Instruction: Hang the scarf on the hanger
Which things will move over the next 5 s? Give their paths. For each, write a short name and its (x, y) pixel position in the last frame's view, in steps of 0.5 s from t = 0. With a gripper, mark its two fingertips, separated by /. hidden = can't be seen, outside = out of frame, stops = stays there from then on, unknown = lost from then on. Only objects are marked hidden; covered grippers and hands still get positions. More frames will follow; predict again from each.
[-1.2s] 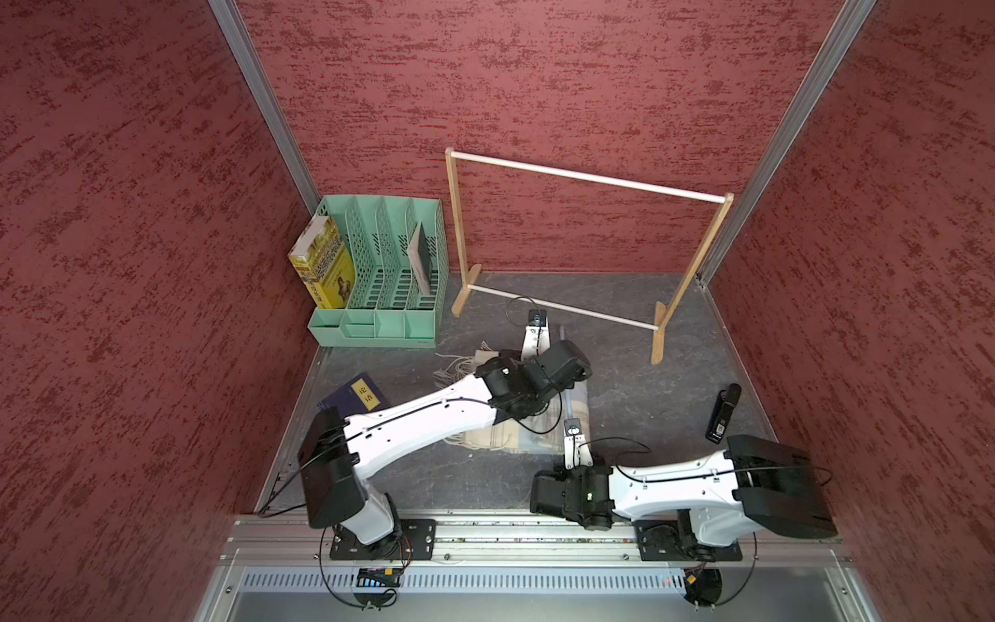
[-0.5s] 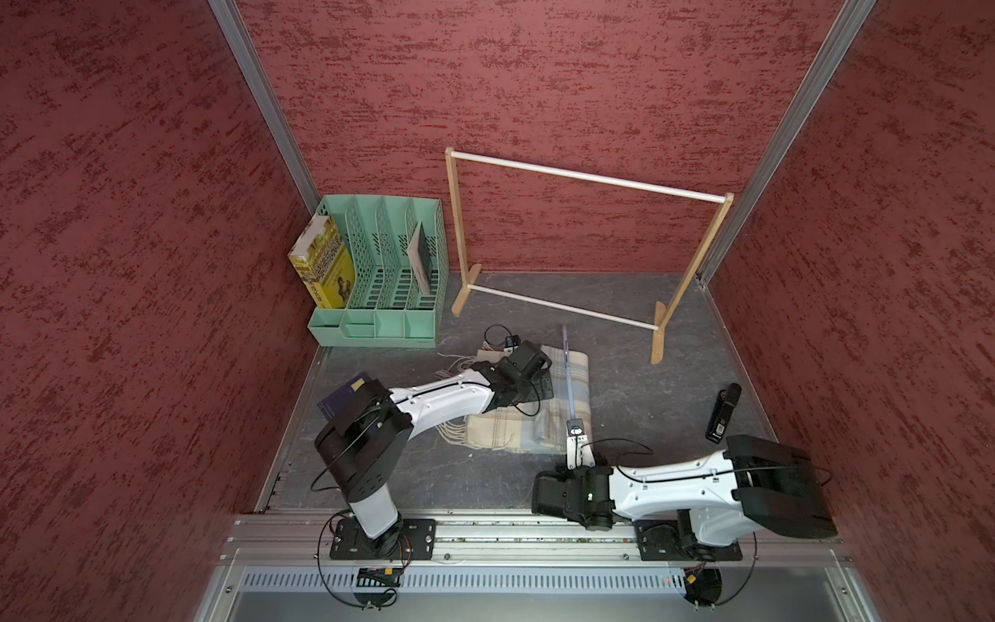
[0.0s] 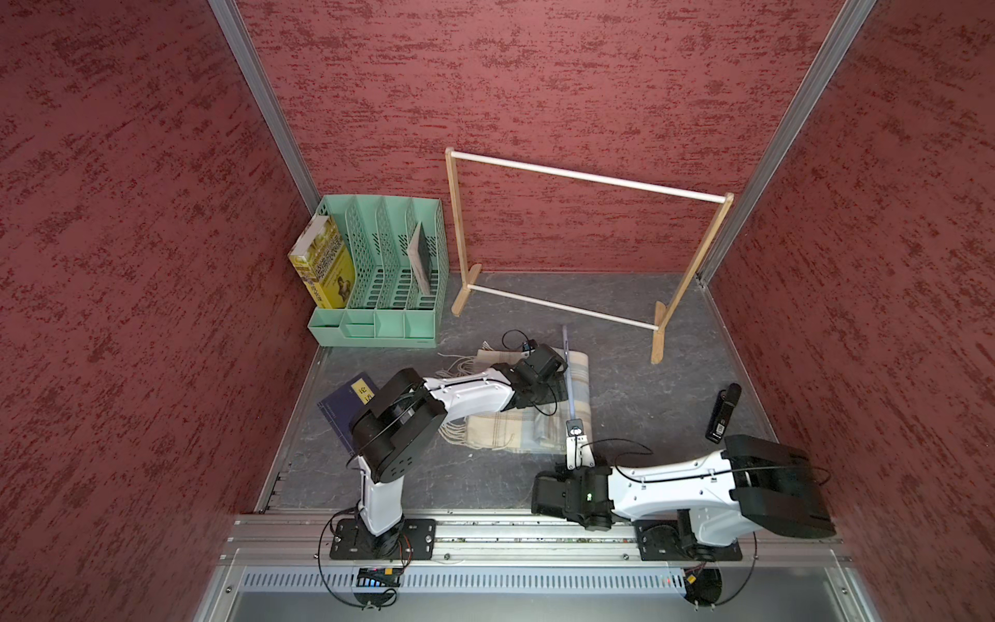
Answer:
beige plaid scarf: (521, 401) (521, 401) (520, 399) (510, 397) (495, 396) (489, 394) (485, 395) (485, 398) (493, 395) (510, 393) (522, 392)
light blue hanger: (569, 381) (569, 381) (572, 382) (565, 384) (544, 384) (527, 385) (520, 386) (527, 386) (549, 386) (563, 384) (571, 375)
robot's left gripper: (535, 394)/(564, 389) (544, 395)/(554, 393) (543, 383)/(544, 383) (515, 381)/(516, 381) (491, 380)/(492, 380) (478, 377)/(479, 377) (463, 379)/(463, 379) (460, 389)/(460, 389) (464, 391)/(464, 391) (478, 394)/(478, 393) (470, 399)/(496, 393)
robot's right gripper: (573, 453)/(578, 452) (573, 453)/(577, 452) (576, 450)/(580, 450) (564, 451)/(568, 451) (550, 448)/(554, 447) (533, 446)/(537, 445) (526, 450)/(530, 449) (533, 451)/(537, 450) (552, 450)/(556, 450) (567, 445)/(571, 445) (572, 437)/(576, 437)

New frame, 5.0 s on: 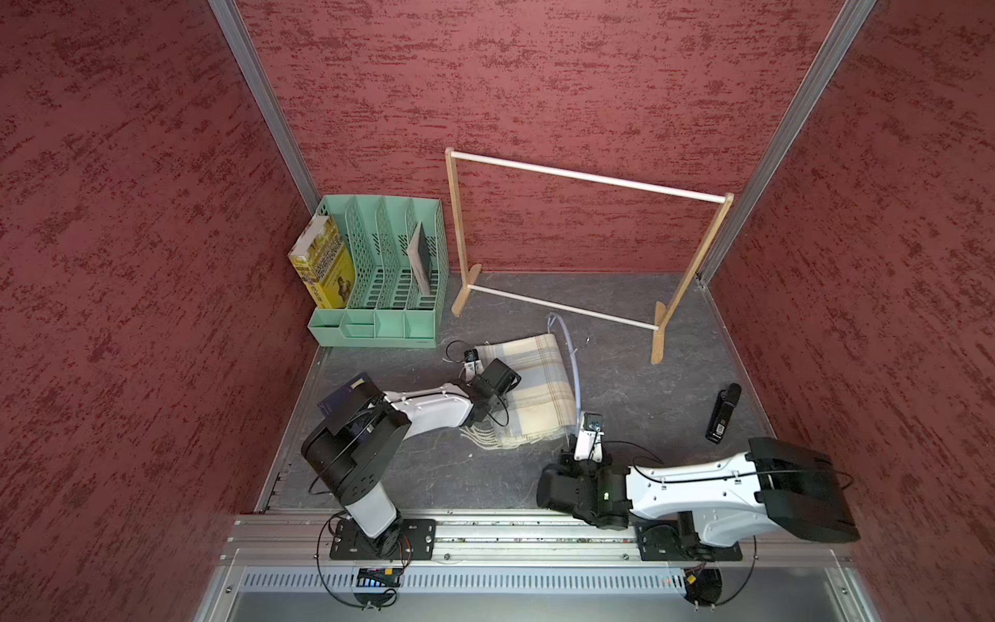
beige plaid scarf: (522, 392) (535, 384) (547, 376) (560, 369) (571, 328) (571, 309) (581, 295) (594, 285) stops
light blue hanger: (571, 375) (579, 363) (588, 352) (597, 341) (594, 300) (586, 271) (600, 246) (609, 235) (611, 239) (610, 248) (609, 252)
robot's left gripper: (470, 399)/(496, 393) (475, 395)/(502, 391) (487, 383)/(513, 379) (493, 378)/(518, 373) (500, 366)/(527, 364) (500, 355)/(528, 353) (490, 348)/(518, 343) (483, 345)/(511, 341) (483, 345)/(511, 341) (440, 329)/(481, 325) (371, 378)/(409, 368)
robot's right gripper: (572, 437)/(576, 437) (584, 426)/(588, 426) (596, 423)/(600, 423) (603, 416)/(608, 415) (611, 381)/(616, 380) (610, 336)/(615, 335) (622, 299)/(626, 298) (627, 285)/(631, 284) (609, 297)/(631, 296) (604, 376)/(643, 371) (624, 347)/(662, 344)

